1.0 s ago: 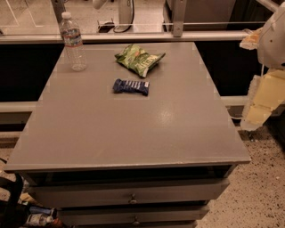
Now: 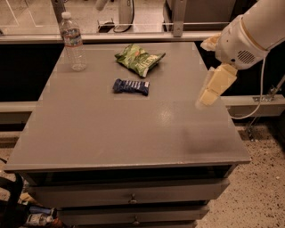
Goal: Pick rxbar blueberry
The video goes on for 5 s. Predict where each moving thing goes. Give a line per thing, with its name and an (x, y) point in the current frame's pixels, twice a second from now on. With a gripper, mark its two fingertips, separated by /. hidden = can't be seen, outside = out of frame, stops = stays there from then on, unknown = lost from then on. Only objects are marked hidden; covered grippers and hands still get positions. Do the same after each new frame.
green chip bag: (139, 60) (139, 60) (139, 60) (139, 60) (139, 60) (137, 60) (136, 59) (133, 61) (128, 69) stops
robot gripper: (200, 106)/(203, 45) (170, 102)/(176, 51) (158, 102)/(164, 55) (152, 103)/(157, 57) (148, 102)/(151, 59) (141, 104)/(145, 64) (134, 105)/(138, 68) (128, 103)/(132, 74) (125, 97)/(124, 84) (125, 95)/(124, 83) (125, 91)/(124, 79)

